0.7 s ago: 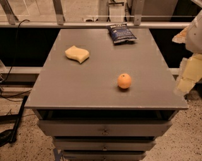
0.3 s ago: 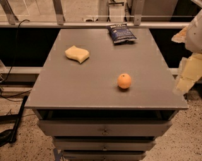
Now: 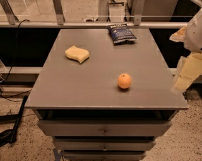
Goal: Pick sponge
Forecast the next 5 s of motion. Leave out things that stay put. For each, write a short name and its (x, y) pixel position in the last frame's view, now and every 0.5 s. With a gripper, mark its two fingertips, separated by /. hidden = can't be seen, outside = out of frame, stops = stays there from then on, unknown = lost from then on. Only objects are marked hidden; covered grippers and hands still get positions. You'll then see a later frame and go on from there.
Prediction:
yellow sponge: (77, 54) (77, 54) (77, 54) (77, 54) (77, 54) (77, 54) (77, 54) (77, 54) (77, 54) (77, 54) (79, 49)
robot gripper: (175, 91)/(170, 38) (139, 84)/(137, 38) (119, 79)/(119, 36) (106, 76)/(110, 35) (92, 71)/(101, 37) (79, 67)/(92, 39) (73, 65)/(88, 41) (71, 64)/(86, 43) (71, 63)/(83, 46) (75, 60)/(82, 49) (78, 55)/(84, 44)

